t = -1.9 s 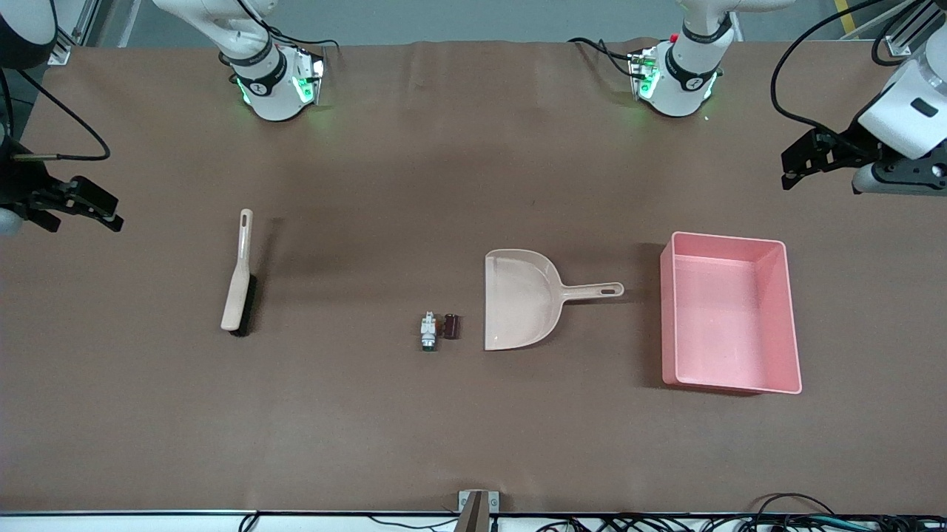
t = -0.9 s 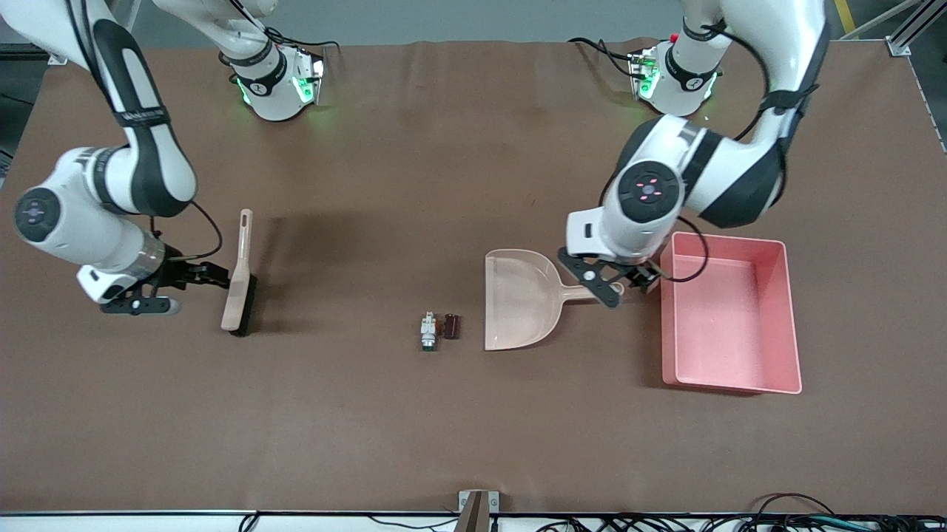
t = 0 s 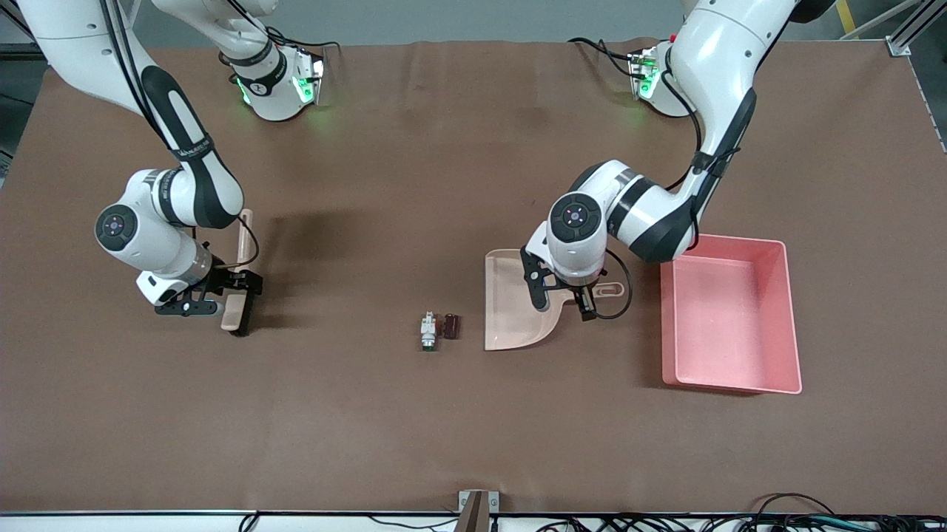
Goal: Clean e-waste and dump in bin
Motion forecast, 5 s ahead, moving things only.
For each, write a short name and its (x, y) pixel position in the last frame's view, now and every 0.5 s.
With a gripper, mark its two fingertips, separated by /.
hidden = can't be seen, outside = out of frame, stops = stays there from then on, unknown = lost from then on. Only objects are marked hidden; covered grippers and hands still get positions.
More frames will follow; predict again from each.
beige hand brush: (240, 278) (240, 277) (248, 277) (284, 282) (329, 290) (367, 294) (395, 295) (420, 293) (443, 290) (460, 286) (488, 281)
white and green push-button switch: (428, 331) (428, 331) (428, 331) (428, 331) (428, 331) (428, 331) (430, 331) (442, 329) (456, 327) (471, 324) (510, 319)
dark brown capacitor: (451, 325) (451, 325) (451, 325) (451, 325) (451, 325) (451, 325) (453, 325) (461, 327) (470, 328) (484, 329) (522, 332)
robot's right gripper: (221, 291)/(257, 291) (234, 292)/(250, 292) (233, 293)/(250, 293) (271, 298)/(288, 300) (316, 303)/(332, 305) (356, 309)/(371, 311) (387, 310)/(403, 312) (404, 311)/(419, 312) (437, 305)/(452, 306) (452, 300)/(468, 301) (483, 295)/(499, 295)

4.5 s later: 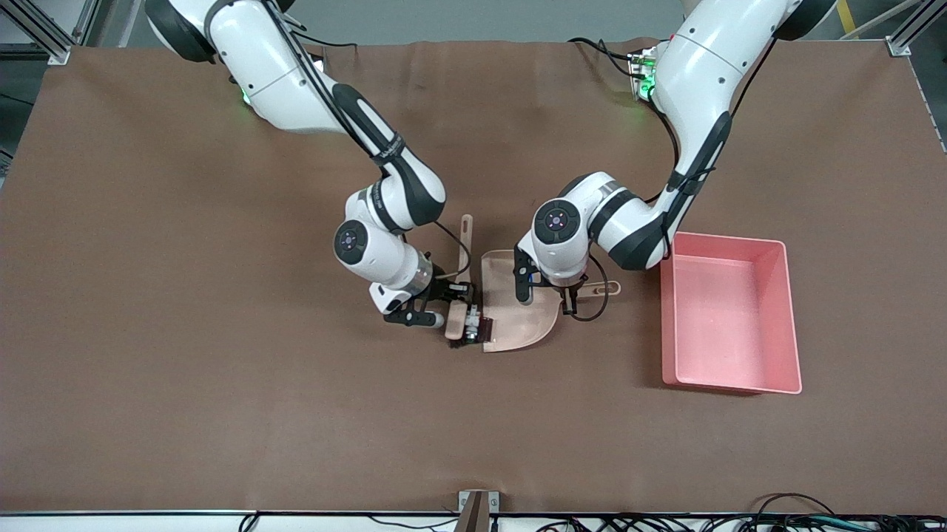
beige hand brush: (462, 285) (490, 281) (493, 282) (456, 292) (382, 304) (296, 301) (250, 286) (221, 284) stops
beige dustpan: (534, 299) (533, 299) (533, 300) (511, 308) (492, 311) (487, 317) (561, 329) (692, 343) (795, 328) (819, 306) (827, 309)
white and green push-button switch: (472, 324) (513, 318) (516, 318) (493, 328) (474, 332) (468, 339) (540, 352) (675, 365) (776, 353) (788, 332) (732, 341)
dark brown capacitor: (485, 330) (525, 332) (528, 334) (506, 344) (488, 347) (483, 354) (558, 369) (695, 381) (796, 367) (804, 346) (764, 355)
robot's left gripper: (567, 289)/(568, 302) (566, 289)/(567, 302) (566, 291)/(567, 304) (545, 303)/(546, 316) (528, 305)/(529, 318) (519, 312)/(519, 326) (600, 324)/(602, 340) (743, 331)/(747, 349) (851, 317)/(855, 334) (871, 301)/(873, 317) (881, 309)/(881, 325)
robot's right gripper: (455, 299)/(470, 300) (484, 295)/(500, 295) (486, 297)/(501, 298) (456, 309)/(471, 311) (370, 325)/(386, 327) (283, 317)/(301, 320) (240, 299)/(257, 302) (208, 298)/(225, 300) stops

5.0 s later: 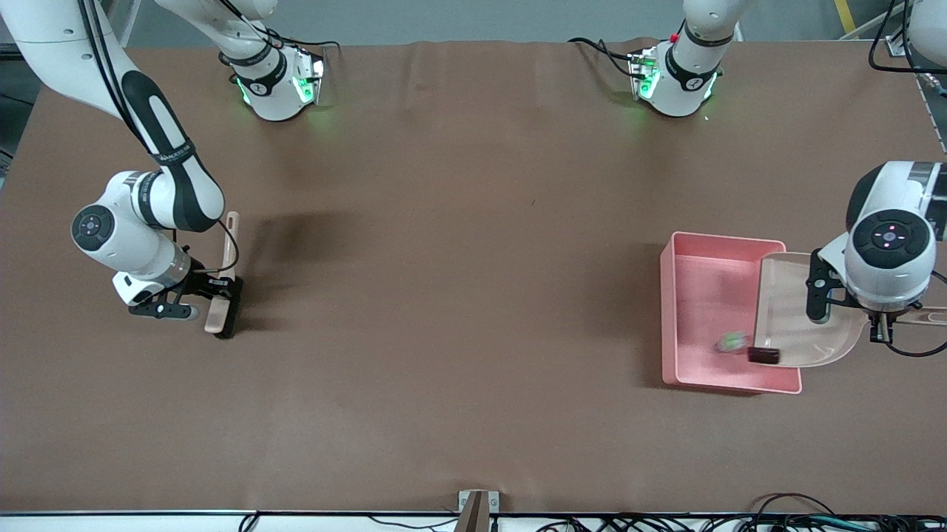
beige dustpan: (827, 309) (812, 313) (749, 316) (653, 310) (609, 310) (564, 309) (544, 308) stops
white and green push-button switch: (731, 341) (692, 334) hidden (692, 335) stops
dark brown capacitor: (764, 355) (703, 371) hidden (704, 377) stops
robot's left gripper: (881, 309)/(881, 326) (871, 316)/(868, 333) (804, 309)/(805, 327) (694, 298)/(696, 314) (607, 298)/(608, 313) (585, 300)/(586, 314) (577, 299)/(577, 313) (576, 297)/(577, 313) (574, 277)/(592, 313) (602, 290)/(652, 305) (733, 297)/(795, 297)
robot's right gripper: (211, 295)/(231, 297) (193, 296)/(229, 299) (155, 304)/(197, 307) (102, 262)/(153, 264) (64, 227)/(120, 228) (54, 223)/(112, 224) (40, 216)/(101, 217) (36, 209)/(96, 212) stops

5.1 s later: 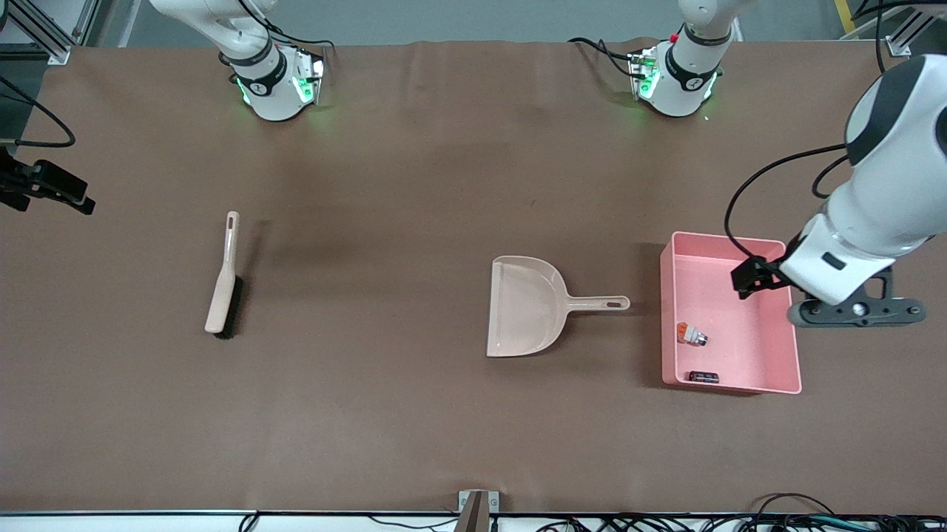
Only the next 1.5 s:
robot's left gripper: (742, 294)/(804, 293) (788, 257)/(853, 256) (801, 192)/(862, 191) (773, 175)/(837, 177)

